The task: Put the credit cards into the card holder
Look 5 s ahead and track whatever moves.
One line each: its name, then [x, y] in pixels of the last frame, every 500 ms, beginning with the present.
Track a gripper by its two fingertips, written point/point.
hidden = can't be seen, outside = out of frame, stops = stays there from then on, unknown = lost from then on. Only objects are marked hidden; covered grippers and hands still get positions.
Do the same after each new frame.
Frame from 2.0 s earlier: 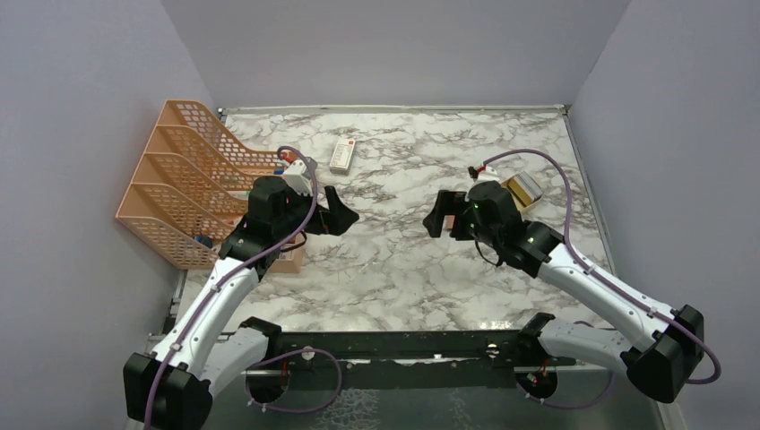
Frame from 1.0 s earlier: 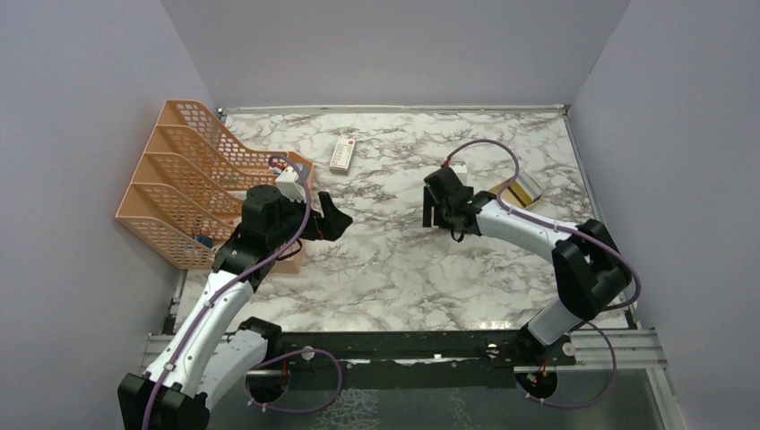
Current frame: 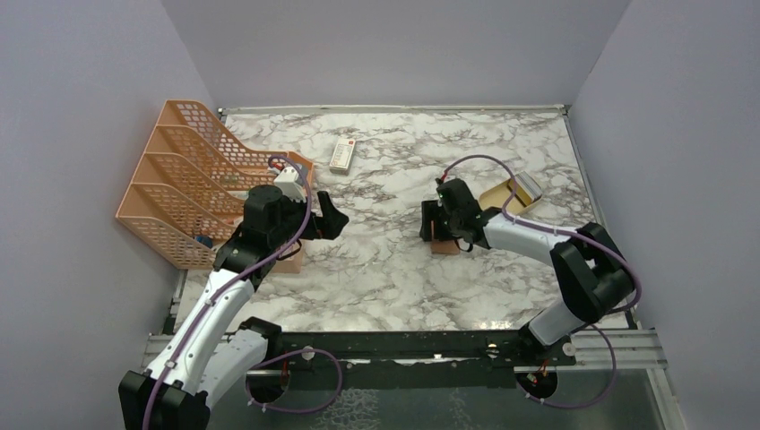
brown card holder with blue sleeves: [445, 238] [425, 264] [424, 264] [425, 255] [410, 246] [397, 244] [394, 240] [404, 257] [395, 261] [393, 261] [386, 259]
robot's left gripper: [317, 214]/[346, 217] [316, 211]/[346, 216] [321, 215]/[350, 220] [333, 222]/[352, 225] [359, 237]/[377, 237] [383, 246]/[396, 244] [386, 240]/[386, 240] [365, 250]/[384, 250] [370, 245]/[393, 246] [370, 248]/[391, 248] [369, 249]/[388, 250]
robot's right gripper: [421, 234]/[441, 233] [415, 259]/[429, 256] [424, 263]/[436, 261] [433, 254]/[434, 253] [418, 247]/[419, 247] [406, 245]/[407, 244] [415, 238]/[417, 237] [417, 248]/[418, 248] [407, 246]/[408, 246] stops

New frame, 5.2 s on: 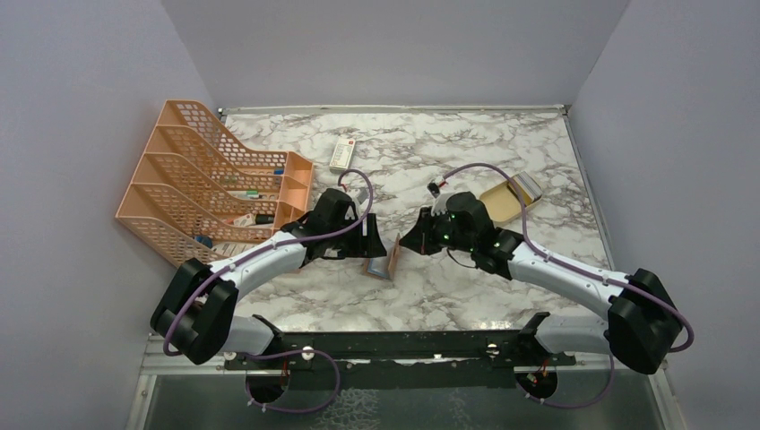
brown card holder with blue sleeves: [382, 259] [397, 259] [393, 260] [389, 261] [394, 261] [399, 261] [399, 257] [399, 250] [398, 251] [400, 251] [402, 260]
robot's left gripper: [367, 252]/[386, 252] [364, 253]/[381, 253] [371, 250]/[384, 250] [368, 253]/[385, 252] [368, 256]/[383, 255] [370, 258]/[384, 257] [382, 260]/[382, 260] [382, 246]/[383, 246] [382, 248]/[382, 248] [384, 249]/[385, 249] [381, 260]/[381, 260]
robot's right gripper: [401, 242]/[402, 241] [429, 262]/[430, 261] [411, 245]/[412, 245] [410, 247]/[411, 247] [418, 254]/[419, 254] [421, 256]/[423, 256] [425, 259]/[435, 257] [405, 245]/[419, 243] [387, 254]/[403, 254] [387, 254]/[400, 253] [416, 261]/[429, 260]

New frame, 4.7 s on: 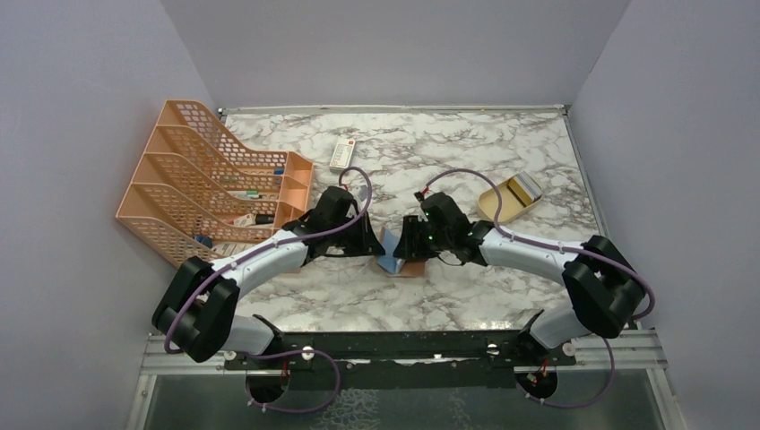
brown card holder with blue sleeves: [401, 254] [402, 264] [401, 266] [399, 265] [397, 261] [392, 256] [388, 265] stops
robot's left gripper: [383, 251]/[384, 251] [383, 262]/[383, 262] [383, 261]/[383, 261] [382, 257]/[382, 257] [382, 256]/[382, 256] [376, 248]/[376, 248] [371, 258]/[371, 258] stops
robot's right gripper: [396, 253]/[408, 252] [422, 266]/[434, 266] [419, 268]/[430, 266] [409, 273]/[426, 268] [419, 272]/[433, 267] [408, 220]/[422, 216] [447, 190]/[461, 186] [502, 176]/[517, 174] [513, 186]/[529, 181] [521, 190]/[534, 185] [523, 188]/[532, 185]

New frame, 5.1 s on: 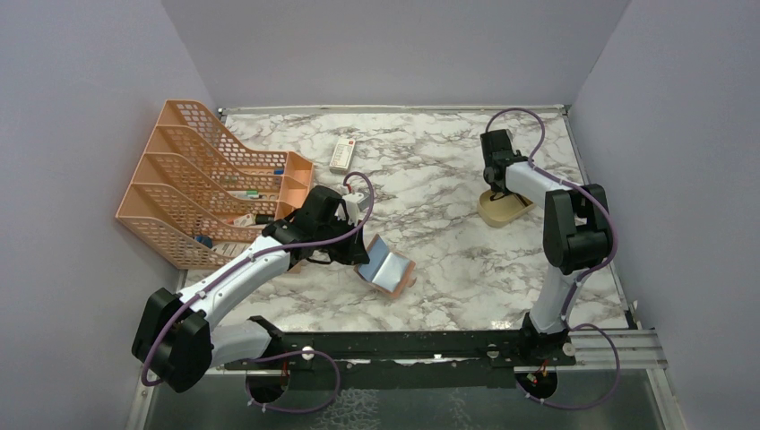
brown card holder with blue sleeves: [385, 267] [385, 267] [386, 270] [388, 268] [405, 255] [417, 247] [415, 252] [414, 255] stops
gold credit card with black stripe: [519, 191] [519, 191] [519, 191] hidden [469, 190] [429, 231] [426, 247] [425, 257] [425, 257] [420, 258] [418, 259]
robot's left gripper: [368, 260]/[368, 260] [368, 260]/[368, 260] [369, 262]/[369, 262] [371, 261]/[372, 261] [387, 247]/[387, 247] [397, 245]/[397, 245] [394, 254]/[397, 253] [386, 261]/[390, 260] [385, 261]/[385, 261] stops
robot's right gripper: [524, 188]/[532, 185] [525, 188]/[529, 186] [523, 186]/[525, 186] [510, 181]/[512, 181] [477, 184]/[478, 184] [434, 231]/[435, 230] [429, 254]/[430, 254] [429, 255]/[430, 255] [431, 255]/[432, 255] [425, 255]/[426, 255] [424, 257]/[424, 257]

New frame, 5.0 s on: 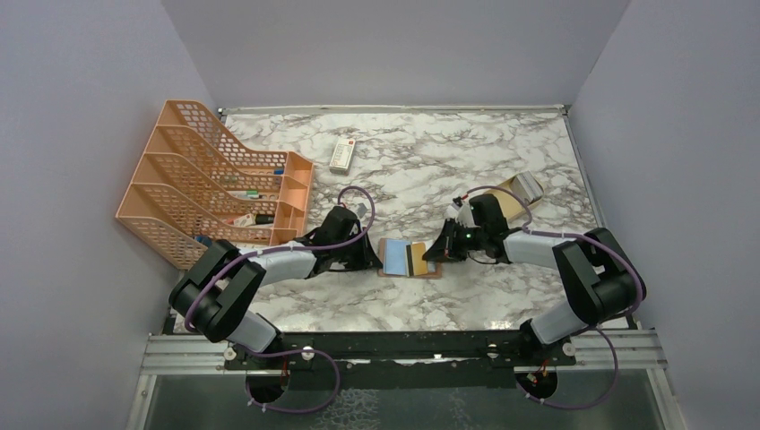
robot's right gripper: [424, 257]/[424, 257] [424, 256]/[424, 257] [424, 256]/[425, 256] [423, 255]/[424, 256] [419, 258]/[420, 258] [420, 248]/[428, 251] [414, 256]/[422, 258] [404, 260]/[412, 262] stops

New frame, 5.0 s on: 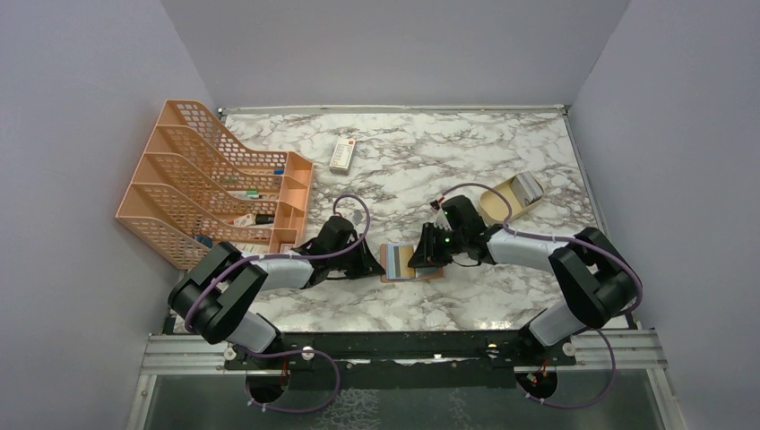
robot's left gripper: [384, 271]/[384, 271] [384, 271]/[384, 271] [385, 268]/[385, 268] [385, 267]/[385, 267] [385, 267]/[385, 267] [385, 267]/[385, 267] [385, 267]/[385, 267] [384, 268]/[384, 268] [382, 255]/[396, 251] [389, 252]/[402, 247] [390, 251]/[403, 247]

